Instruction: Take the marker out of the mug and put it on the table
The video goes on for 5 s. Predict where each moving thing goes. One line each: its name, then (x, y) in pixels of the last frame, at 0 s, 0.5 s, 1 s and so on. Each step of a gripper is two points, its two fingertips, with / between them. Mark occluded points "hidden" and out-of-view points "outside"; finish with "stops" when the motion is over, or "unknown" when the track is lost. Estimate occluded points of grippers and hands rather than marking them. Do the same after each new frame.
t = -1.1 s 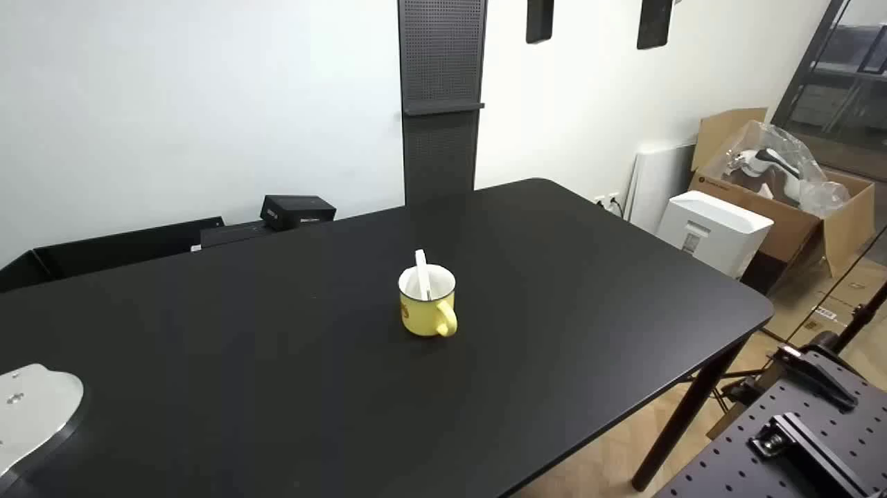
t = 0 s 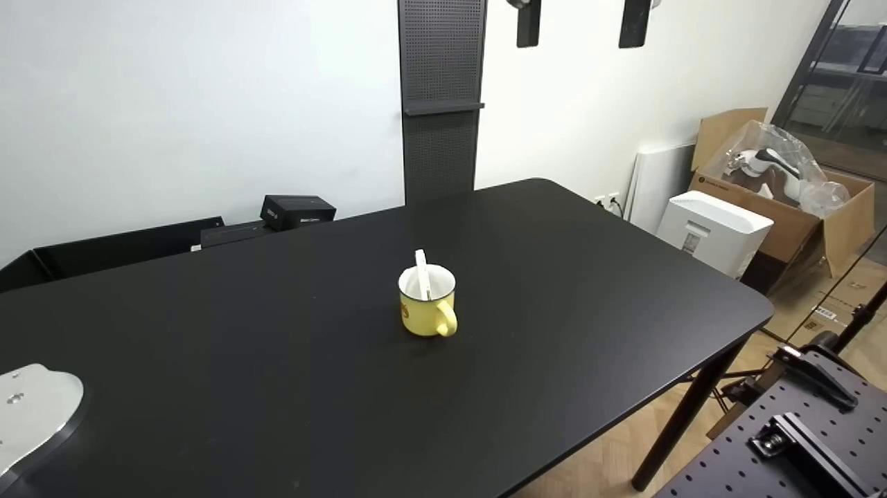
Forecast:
gripper: (623, 46)/(528, 46) (543, 77)/(475, 87) (479, 138)/(420, 146) (465, 181)/(409, 192) (473, 197)/(420, 209) (470, 198)/(417, 211) (469, 221)/(421, 235) (455, 241)/(408, 256) (443, 248)/(403, 263) (429, 258)/(413, 264) (425, 252)/(416, 255)

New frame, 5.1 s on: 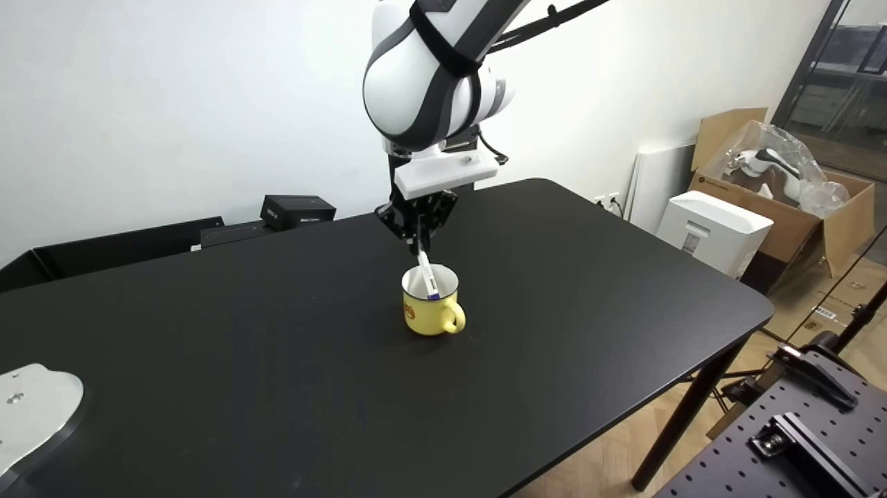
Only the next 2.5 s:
white marker with blue cap: (430, 282) (443, 249) (480, 226) (500, 234) (505, 258) (493, 275)
gripper: (424, 249)/(415, 252) (434, 214)/(423, 216) (477, 184)/(467, 186) (506, 203)/(497, 205) (504, 231)/(495, 233) (488, 246)/(479, 248)

